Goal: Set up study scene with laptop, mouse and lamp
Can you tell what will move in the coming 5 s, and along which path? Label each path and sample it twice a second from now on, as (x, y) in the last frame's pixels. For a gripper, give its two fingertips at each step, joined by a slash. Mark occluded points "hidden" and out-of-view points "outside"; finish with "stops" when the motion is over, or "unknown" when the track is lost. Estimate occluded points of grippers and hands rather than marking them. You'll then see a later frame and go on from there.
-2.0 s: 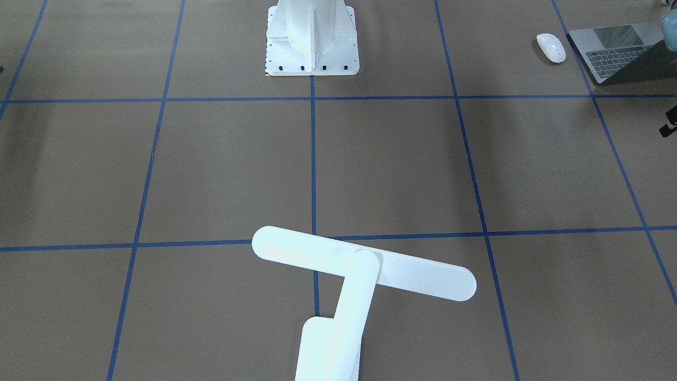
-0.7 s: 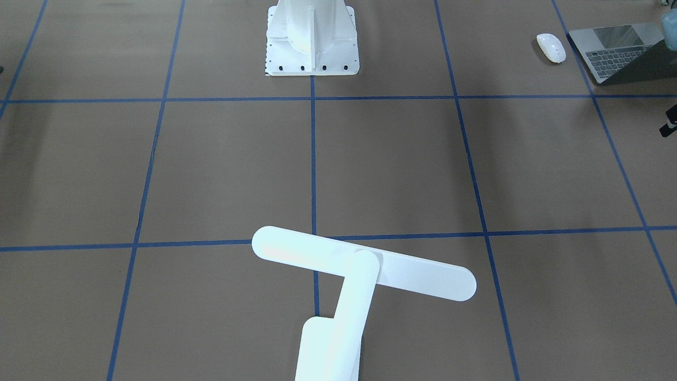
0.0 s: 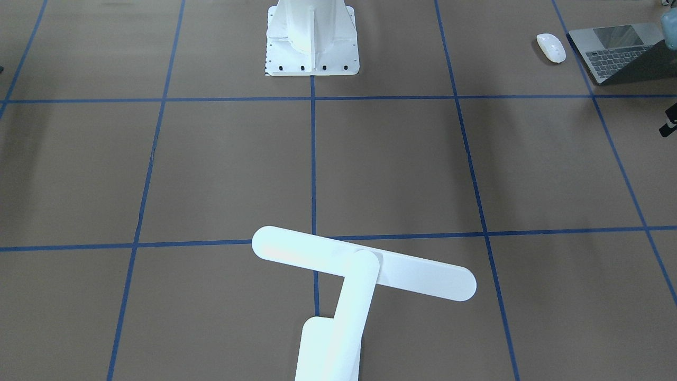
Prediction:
grey laptop: (626, 55) (626, 55) (626, 55) (626, 55) (626, 55) (626, 55) (626, 55) (626, 55) (635, 63) (647, 74) (653, 102)
robot's left gripper: outside/(663, 134) outside/(657, 130) outside/(666, 120) outside outside outside outside outside outside outside outside

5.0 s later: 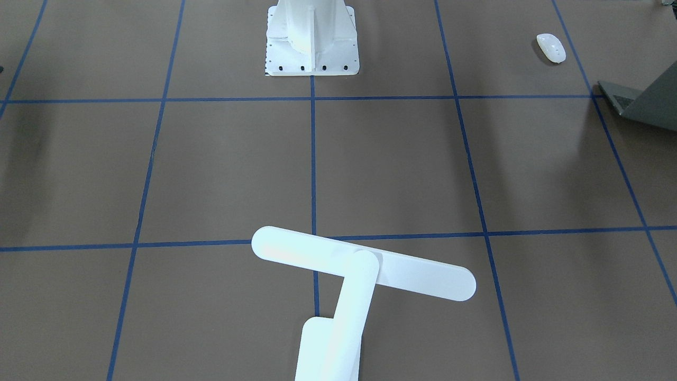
grey laptop: (655, 102) (576, 118) (498, 135) (427, 152) (375, 173) (332, 192) (339, 205) (345, 216) (347, 220) stops
robot's left gripper: outside outside (530, 137)/(530, 139) (411, 130)/(411, 133) (343, 154)/(343, 157) (328, 196)/(327, 199) (338, 225)/(338, 228) (345, 241)/(345, 243) (352, 245)/(352, 248) (359, 249)/(359, 253) (370, 236)/(371, 268)

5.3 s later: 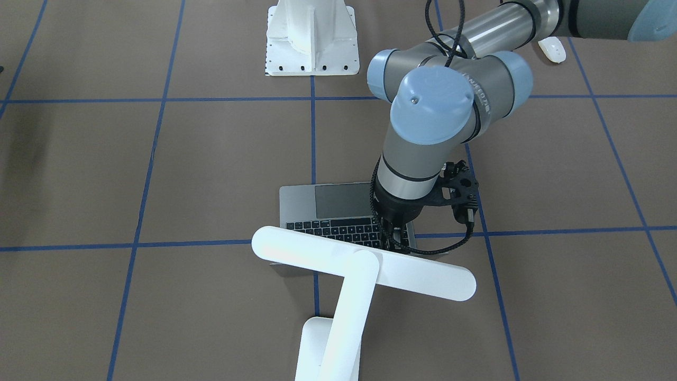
robot's left gripper: (381, 220)/(382, 256) (410, 170)/(411, 202) (457, 122)/(447, 149) (529, 85)/(500, 101) (601, 73)/(563, 75) (648, 89)/(608, 84) (643, 87)/(605, 80) (644, 83)/(606, 76) stops

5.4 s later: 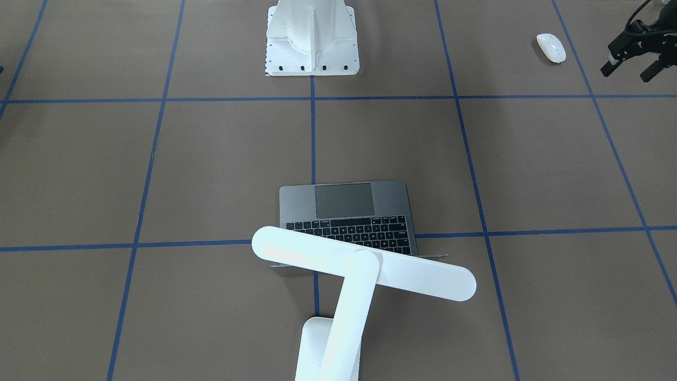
robot's left gripper: (642, 80)/(605, 74) (646, 76)/(609, 70) (649, 73)/(611, 66) (656, 70)/(617, 63) (658, 65)/(620, 59) (659, 63)/(620, 56) (659, 60)/(620, 53) stops

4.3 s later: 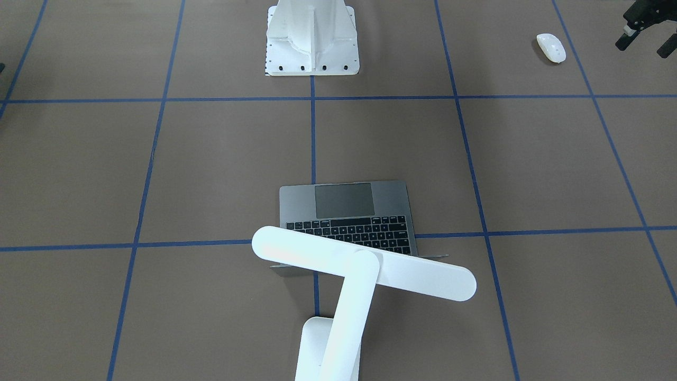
black mouse pad: hidden hidden hidden (3, 101) (6, 116) (19, 136) (89, 185) (129, 197) (166, 207) (193, 205) (214, 205)
robot's right gripper: outside outside outside outside outside (25, 159)/(25, 159) (104, 179)/(104, 180) (147, 198)/(147, 198) (180, 211)/(180, 211) (211, 209)/(211, 209) (228, 215)/(228, 215)

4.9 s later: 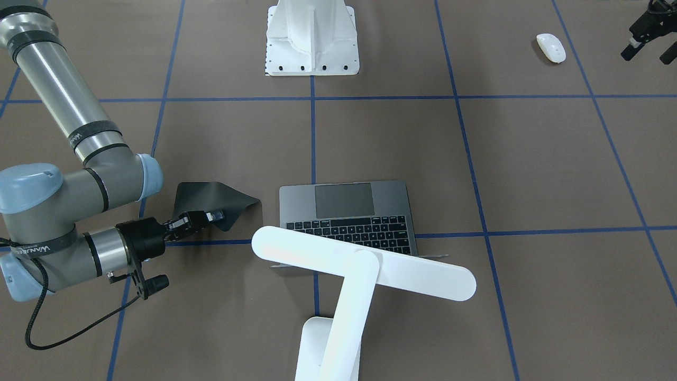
black mouse pad: (213, 204) (218, 205) (222, 211) stops
robot's left gripper: (663, 62)/(626, 58) (666, 59)/(629, 55) (669, 57)/(631, 53) (669, 58)/(632, 54) (669, 59)/(632, 55) (669, 59)/(632, 55) (668, 57)/(632, 53) (664, 51)/(630, 50) (653, 50)/(622, 53) (638, 59)/(612, 66) (628, 63)/(604, 71)
robot's right gripper: (225, 213)/(225, 213) (237, 219)/(233, 222) (251, 234)/(239, 239) (264, 242)/(252, 245) (227, 226)/(214, 230) (167, 203)/(150, 203) (87, 191)/(59, 193) (1, 197)/outside outside outside outside

